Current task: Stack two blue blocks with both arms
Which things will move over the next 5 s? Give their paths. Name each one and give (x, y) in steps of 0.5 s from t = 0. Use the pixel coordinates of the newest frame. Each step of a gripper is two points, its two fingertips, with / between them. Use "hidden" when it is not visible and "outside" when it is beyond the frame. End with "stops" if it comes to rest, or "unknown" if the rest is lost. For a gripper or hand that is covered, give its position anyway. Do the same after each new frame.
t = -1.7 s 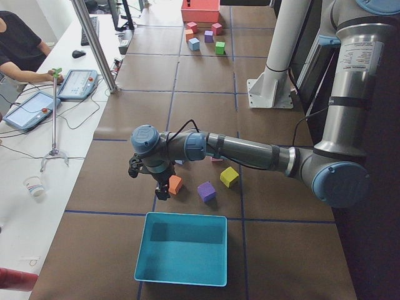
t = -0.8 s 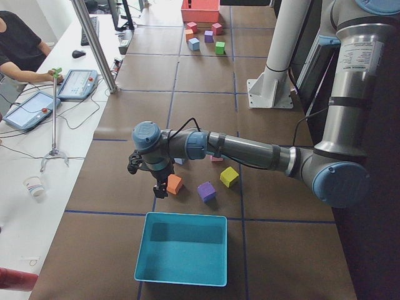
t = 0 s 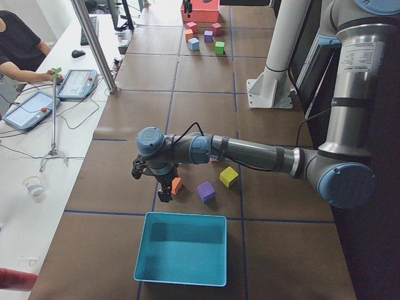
light blue block: (194, 44) (194, 44) (194, 44) (194, 44) (194, 44) (194, 44) (194, 55) (194, 70) (194, 85) (195, 87) (196, 88)
left gripper: (164, 202)/(168, 196) (164, 201)/(168, 196) (164, 201)/(168, 196) (164, 200)/(167, 195) (163, 200)/(167, 194) (163, 199)/(166, 193) (163, 197)/(166, 192) (162, 195)/(165, 190) stops
right gripper: (188, 17)/(189, 14) (188, 28)/(189, 24) (188, 38)/(189, 34) (190, 41)/(190, 38) (192, 43)/(192, 40) (194, 45)/(194, 41) (194, 57)/(194, 53) (194, 72)/(194, 67) (194, 87)/(194, 82) (195, 89)/(195, 85) (196, 90)/(196, 86)

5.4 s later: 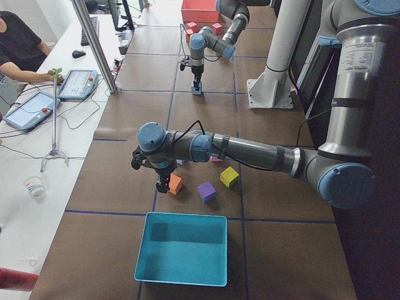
light blue block: (179, 156) (179, 156) (179, 156) (179, 156) (179, 156) (179, 156) (178, 152) (176, 145) (174, 138) (177, 122) (187, 93)
left gripper: (161, 193)/(165, 187) (161, 192)/(165, 187) (163, 180)/(167, 175) (165, 167)/(169, 161) (167, 158)/(172, 153) (171, 157)/(175, 152) (172, 154)/(176, 149) (171, 149)/(175, 143) (171, 143)/(174, 137) (174, 128)/(177, 122) (185, 97)/(187, 92)
right gripper: (197, 91)/(197, 86) (196, 87)/(196, 83) (194, 74)/(195, 70) (192, 59)/(193, 56) (191, 50)/(192, 47) (191, 51)/(191, 48) (190, 50)/(191, 47) (190, 47)/(191, 44) (190, 45)/(190, 42) (190, 39)/(190, 36) (190, 28)/(191, 25)

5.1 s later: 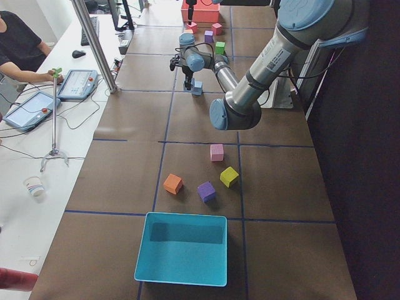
light blue block: (189, 84) (191, 83) (193, 82) (195, 81) (196, 81) (198, 80) (198, 80) (198, 79) (198, 79) (198, 79) hidden
left gripper: (188, 89)/(189, 84) (190, 88)/(191, 83) (192, 87)/(193, 82) (194, 86)/(195, 81) (195, 85)/(196, 80) (197, 84)/(198, 79) (197, 84)/(198, 79) (196, 84)/(197, 79) (195, 83)/(196, 78) (185, 95)/(187, 90) (168, 127)/(170, 123)
right gripper: (190, 25)/(191, 22) (190, 25)/(191, 22) (190, 25)/(191, 22) (190, 25)/(191, 22) (190, 25)/(191, 22) (190, 25)/(191, 22) (190, 25)/(191, 22) (190, 25)/(191, 22) (190, 25)/(191, 21) (190, 21)/(190, 18) (190, 14)/(191, 10)

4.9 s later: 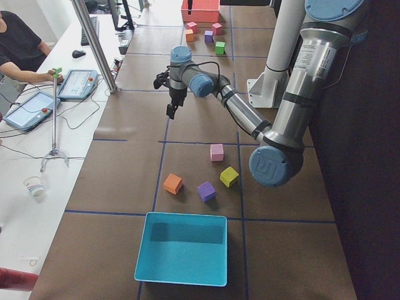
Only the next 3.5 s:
left gripper: (170, 119)/(172, 114) (163, 150)/(166, 145) (157, 181)/(160, 176) (153, 205)/(157, 200) (159, 205)/(162, 199) (163, 205)/(166, 199) (166, 206)/(169, 200) (168, 207)/(171, 201)
right gripper: (189, 14)/(190, 11) (192, 11)/(192, 8) (194, 9)/(195, 5) stops

